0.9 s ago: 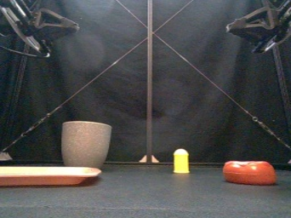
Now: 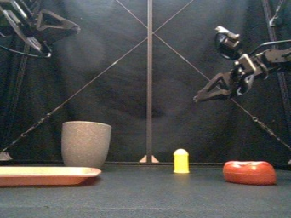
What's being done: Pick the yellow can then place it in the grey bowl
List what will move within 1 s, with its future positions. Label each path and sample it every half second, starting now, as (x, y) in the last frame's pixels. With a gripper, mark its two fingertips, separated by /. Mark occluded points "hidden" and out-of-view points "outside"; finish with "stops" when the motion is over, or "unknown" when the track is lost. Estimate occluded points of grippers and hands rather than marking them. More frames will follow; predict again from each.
right gripper: (194, 98)/(196, 101) (177, 122)/(183, 127) (172, 147)/(181, 152)

